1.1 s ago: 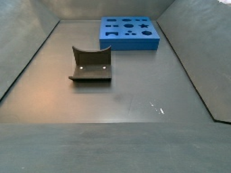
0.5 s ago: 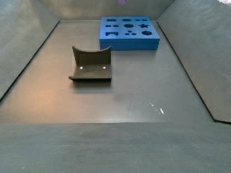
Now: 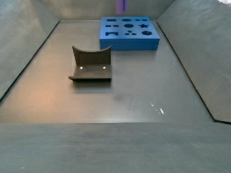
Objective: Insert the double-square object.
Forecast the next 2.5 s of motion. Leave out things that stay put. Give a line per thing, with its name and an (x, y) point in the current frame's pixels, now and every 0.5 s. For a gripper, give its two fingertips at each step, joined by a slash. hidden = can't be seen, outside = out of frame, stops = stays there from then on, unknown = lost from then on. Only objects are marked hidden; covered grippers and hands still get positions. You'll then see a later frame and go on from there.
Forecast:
purple double-square peg: (122, 0) (114, 8) (113, 11) (112, 12) (111, 15) (112, 18)
robot gripper: outside (113, 8)/(107, 6) (110, 10)/(107, 8) (108, 11)/(108, 9) (106, 13)/(107, 11) (107, 17)/(108, 14)

